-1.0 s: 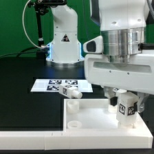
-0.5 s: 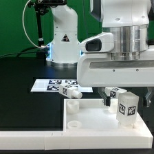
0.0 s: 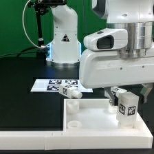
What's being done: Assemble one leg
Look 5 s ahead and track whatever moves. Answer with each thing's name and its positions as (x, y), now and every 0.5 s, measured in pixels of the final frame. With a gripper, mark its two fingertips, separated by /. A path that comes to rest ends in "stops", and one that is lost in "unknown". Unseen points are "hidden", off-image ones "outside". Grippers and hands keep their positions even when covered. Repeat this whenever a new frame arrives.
gripper: (117, 105)/(139, 102) (121, 103)/(134, 105) (122, 102)/(130, 107) (117, 104)/(140, 109) (116, 105)/(147, 106) (120, 106)/(138, 105) (122, 105)/(134, 108) (123, 104)/(130, 109) (116, 104)/(143, 109) (113, 106)/(144, 108) (115, 107)/(137, 107)

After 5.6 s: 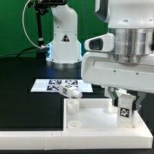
gripper: (120, 106)/(133, 109) (124, 105)/(130, 111) (121, 103)/(140, 112) (120, 102)/(149, 107) (111, 106)/(141, 106) (119, 105)/(132, 107) (124, 104)/(131, 109) (126, 104)/(127, 109) (116, 104)/(138, 111) (113, 108)/(144, 110) (117, 109)/(136, 111)

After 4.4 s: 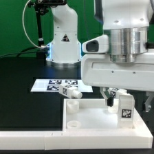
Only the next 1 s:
white table leg with tags: (126, 113) (126, 113) (119, 111)
white square tabletop: (99, 117) (99, 117) (93, 114)
gripper: (114, 106)/(142, 110) (118, 109)/(139, 110) (114, 108)/(126, 111)

